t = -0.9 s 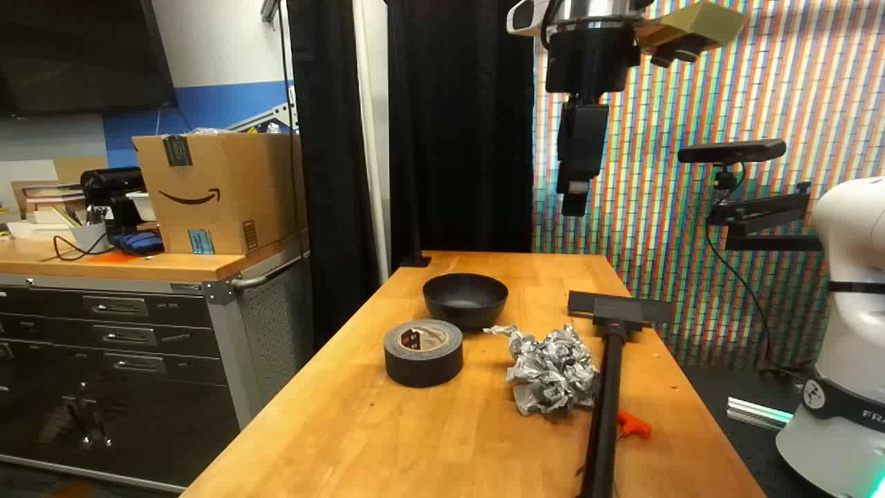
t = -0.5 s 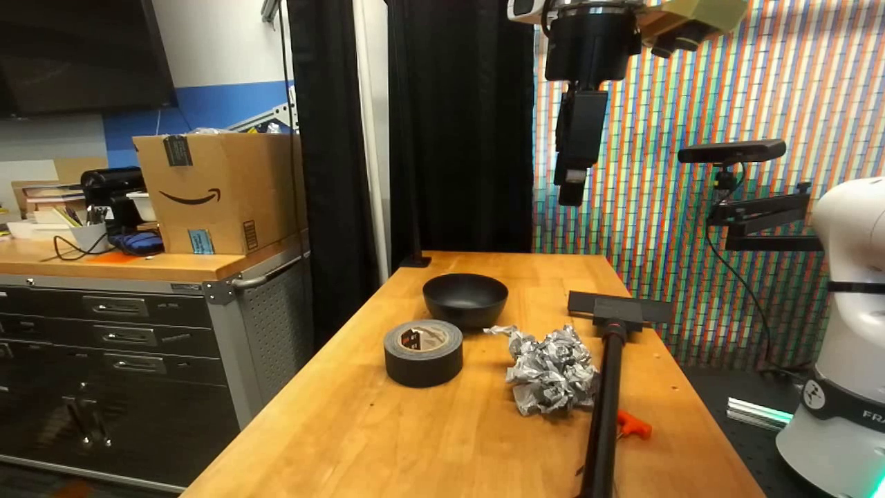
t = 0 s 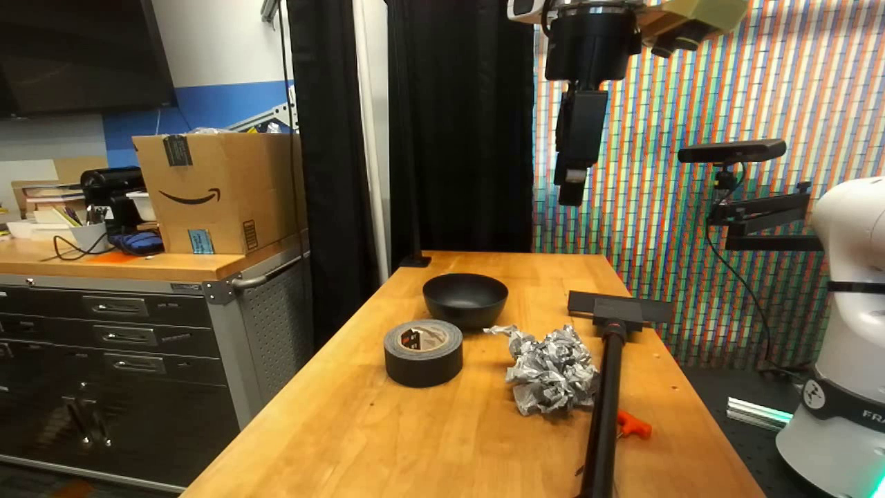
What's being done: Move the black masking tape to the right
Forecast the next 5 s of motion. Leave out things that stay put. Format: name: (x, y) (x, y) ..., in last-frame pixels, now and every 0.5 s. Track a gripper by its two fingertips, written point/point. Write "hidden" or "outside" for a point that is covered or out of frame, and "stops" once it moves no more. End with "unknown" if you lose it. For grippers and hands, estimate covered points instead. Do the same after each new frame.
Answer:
gripper: (561, 184)/(568, 203) (561, 184)/(568, 203) (554, 185)/(560, 207) (472, 165)/(468, 195) (420, 187)/(414, 209) (413, 217)/(407, 237) (420, 264)/(416, 289) (417, 286)/(413, 314) (422, 303)/(419, 332) (429, 324)/(429, 355) (432, 331)/(432, 363)

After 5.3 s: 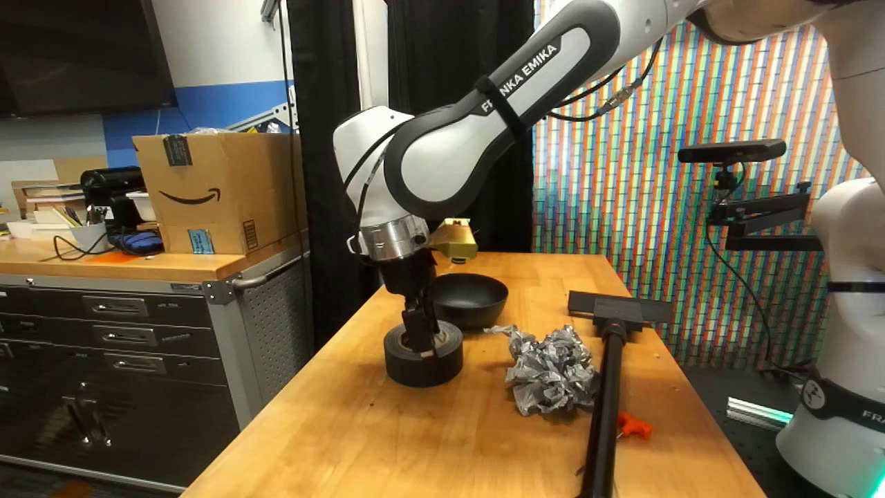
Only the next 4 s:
black tape roll: (423, 353) (423, 353) (425, 354) (427, 370) (416, 412) (406, 443) stops
gripper: (433, 334)/(434, 365) (437, 340)/(438, 373) (438, 352)/(439, 371) (432, 375)/(434, 388) (425, 423)/(432, 440) (421, 461)/(434, 481) (419, 458)/(435, 478) (402, 447)/outside (400, 447)/outside

